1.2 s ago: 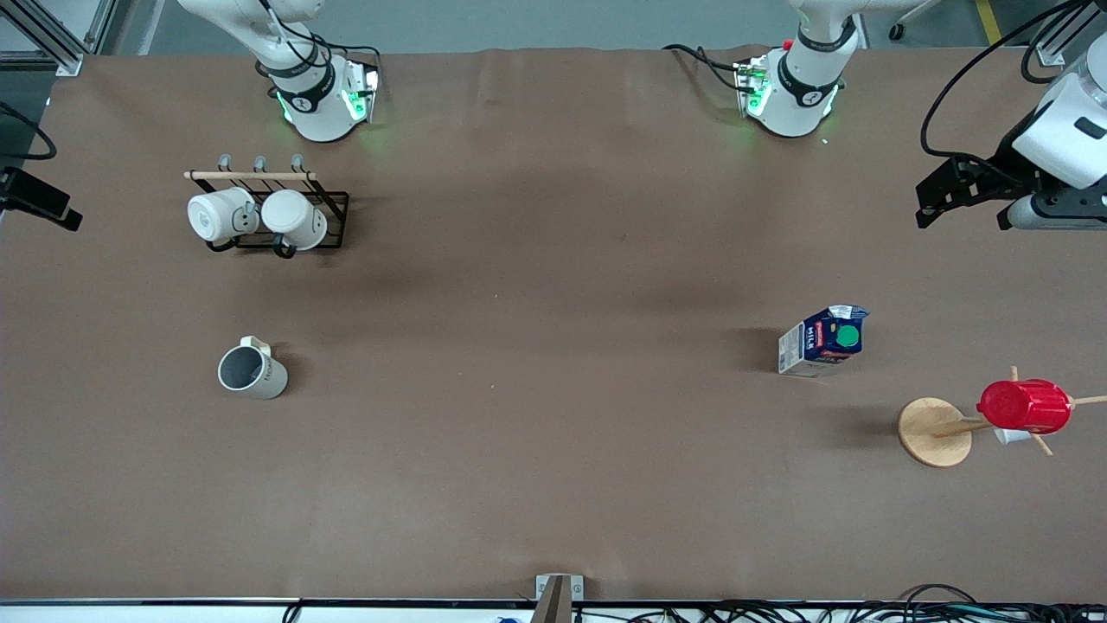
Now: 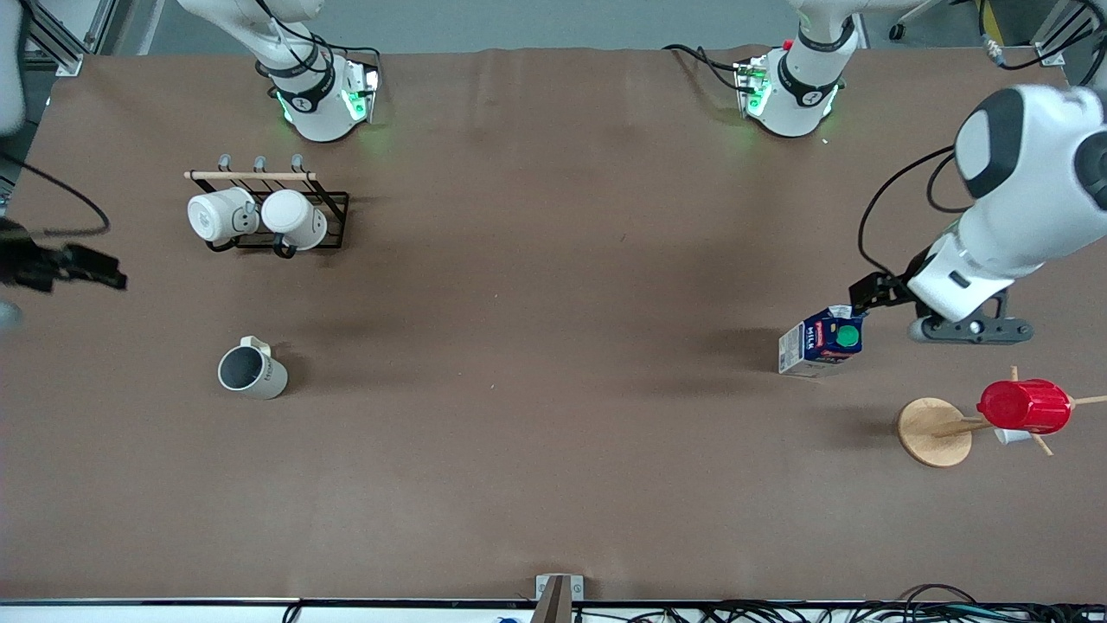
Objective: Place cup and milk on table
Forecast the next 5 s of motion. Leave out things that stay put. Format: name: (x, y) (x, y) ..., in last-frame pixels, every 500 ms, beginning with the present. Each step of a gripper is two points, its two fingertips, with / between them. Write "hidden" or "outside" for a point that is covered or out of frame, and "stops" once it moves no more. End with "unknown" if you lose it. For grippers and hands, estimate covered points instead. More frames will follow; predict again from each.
grey mug: (253, 369) (253, 369) (253, 369) (263, 367) (305, 359) (347, 350) (481, 333) (566, 317) (574, 316) stops
blue milk carton: (822, 341) (822, 341) (822, 341) (824, 341) (834, 343) (845, 344) (833, 347) (820, 338) (757, 336) (691, 335) (652, 330)
robot's left gripper: (857, 310)/(917, 312) (825, 340)/(878, 341) (820, 334)/(863, 335) (827, 334)/(850, 335) (834, 337)/(856, 337) (850, 331)/(873, 332) (839, 334)/(863, 336) (826, 326)/(849, 328) (747, 320)/(769, 321) (679, 323)/(700, 324) (643, 319)/(664, 318)
robot's right gripper: (53, 283)/(121, 280) (141, 369)/(198, 357) (189, 389)/(238, 374) (210, 386)/(242, 376) (229, 370)/(231, 369) (299, 359)/(302, 358) (464, 334)/(466, 334) (546, 316)/(548, 316) (561, 310)/(563, 311) (558, 311)/(565, 313) (510, 295)/(554, 307)

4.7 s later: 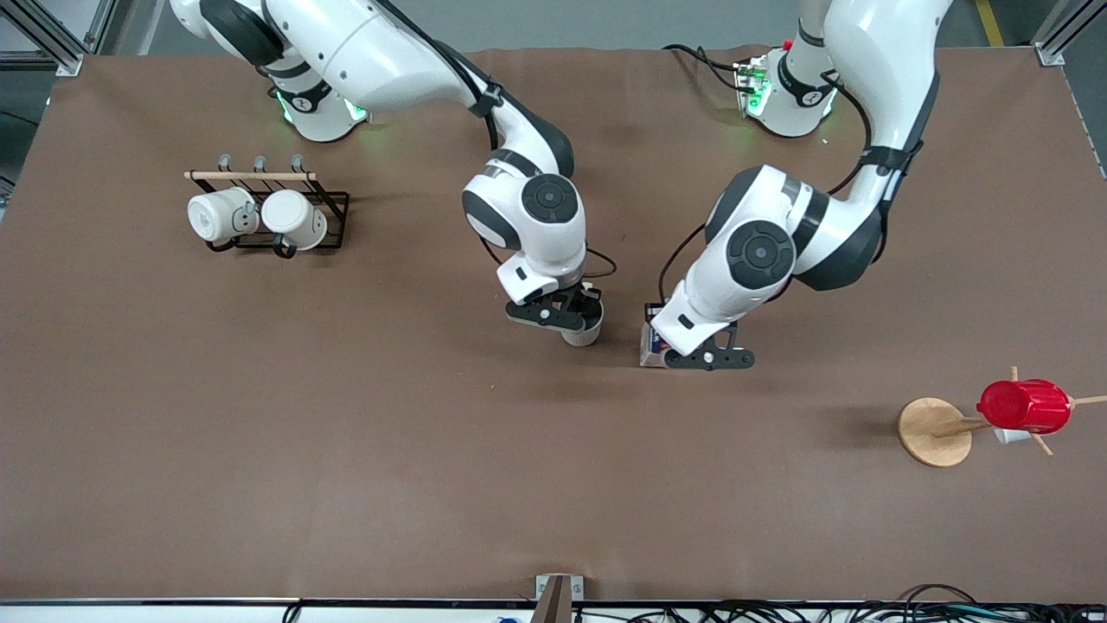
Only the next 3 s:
blue milk carton: (666, 334) (644, 327) (626, 322) stops
robot's left gripper: (664, 326)/(686, 326) (633, 314)/(653, 313) (618, 316)/(644, 315) (610, 319)/(663, 316) (753, 335)/(818, 324) (869, 307)/(944, 300) (913, 264)/(991, 262)
robot's right gripper: (550, 310)/(572, 314) (445, 289)/(499, 308) (191, 271)/(252, 300) (30, 210)/(100, 230) (27, 220)/(98, 234) stops

